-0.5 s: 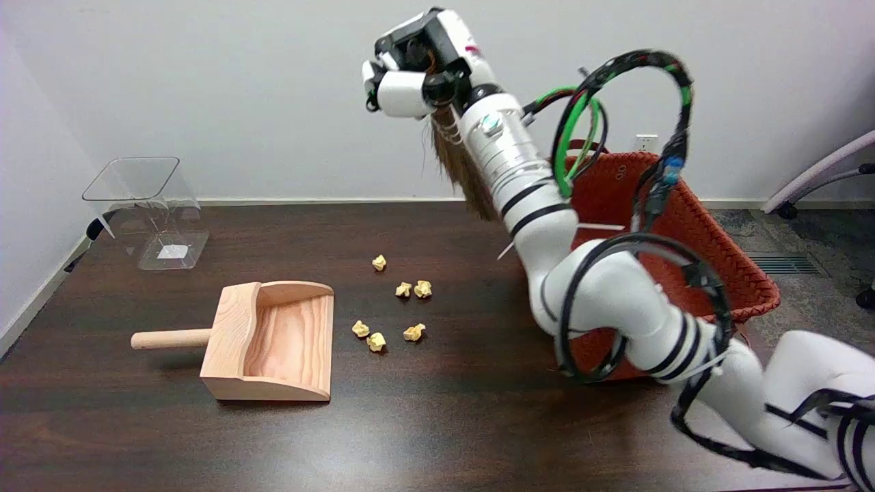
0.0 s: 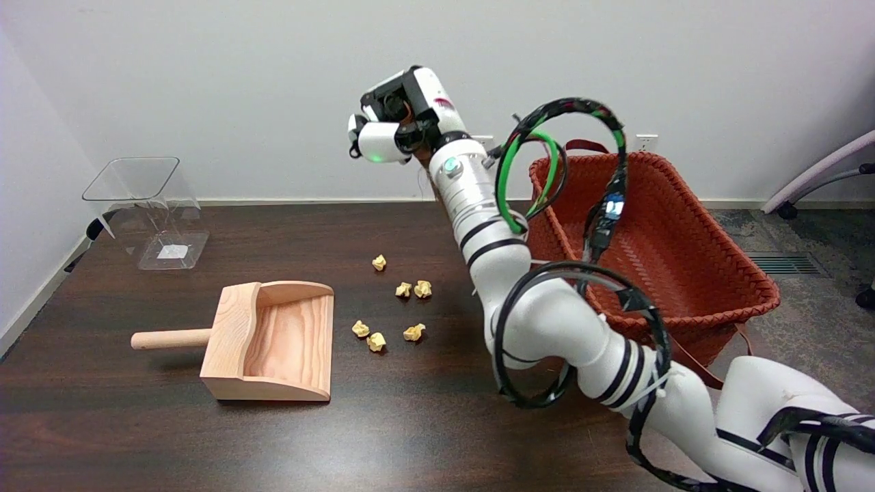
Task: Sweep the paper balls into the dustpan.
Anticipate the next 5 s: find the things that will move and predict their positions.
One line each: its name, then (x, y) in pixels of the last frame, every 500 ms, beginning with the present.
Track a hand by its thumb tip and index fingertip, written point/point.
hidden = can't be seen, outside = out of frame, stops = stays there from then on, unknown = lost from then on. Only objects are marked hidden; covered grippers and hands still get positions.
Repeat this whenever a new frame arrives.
brown straw hand broom: (440, 193) (436, 230) (432, 267) (423, 284) (404, 292) (377, 294) (351, 296) (333, 290) (321, 279) (330, 261) (354, 239)
yellow paper ball: (403, 290) (403, 290) (403, 290) (403, 290) (388, 296) (362, 306) (336, 316) (303, 324) (266, 331) (252, 333) (252, 333)
yellow paper ball: (422, 288) (422, 288) (422, 288) (422, 288) (404, 298) (374, 313) (344, 329) (317, 335) (292, 335) (282, 335) (282, 335)
yellow paper ball: (361, 329) (361, 329) (361, 329) (361, 329) (355, 333) (344, 340) (334, 347) (314, 355) (288, 364) (278, 368) (278, 368)
yellow paper ball: (376, 342) (376, 342) (376, 342) (376, 342) (367, 346) (353, 353) (339, 361) (326, 367) (314, 372) stops
yellow paper ball: (414, 332) (414, 332) (414, 332) (414, 332) (399, 335) (373, 341) (348, 346) (325, 348) (305, 348) (297, 348) (297, 348)
white robot hand: (355, 120)/(373, 112) (360, 159)/(377, 153) (364, 197)/(380, 194) (355, 213)/(372, 210) (334, 216)/(351, 213) (304, 211)/(322, 209) (274, 205)/(292, 205) (256, 195)/(275, 196) (246, 184)/(265, 184) (252, 177)/(272, 175) (269, 174)/(290, 168)

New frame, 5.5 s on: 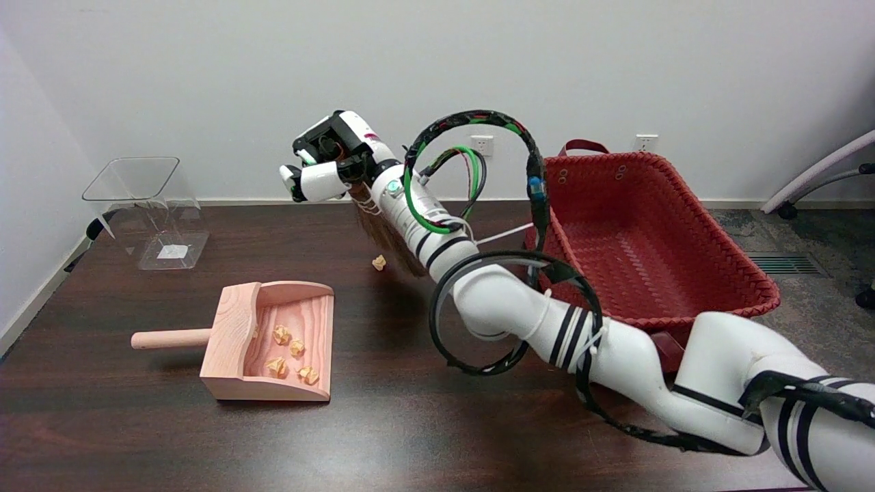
brown straw hand broom: (377, 217) (383, 224) (389, 230) (391, 239) (369, 253) (342, 267) (337, 266) (333, 265) (328, 264) (343, 228) (351, 206)
yellow paper ball: (379, 262) (379, 262) (379, 262) (379, 262) (357, 277) (338, 295) (328, 300) (318, 304) (308, 309) stops
white robot hand: (286, 171)/(308, 161) (293, 179)/(314, 169) (299, 187)/(321, 177) (304, 198)/(325, 187) (284, 202)/(308, 191) (262, 197)/(287, 187) (260, 192)/(284, 183) (257, 188)/(282, 179) (254, 183)/(279, 175) (260, 155)/(284, 148) (264, 138)/(287, 131)

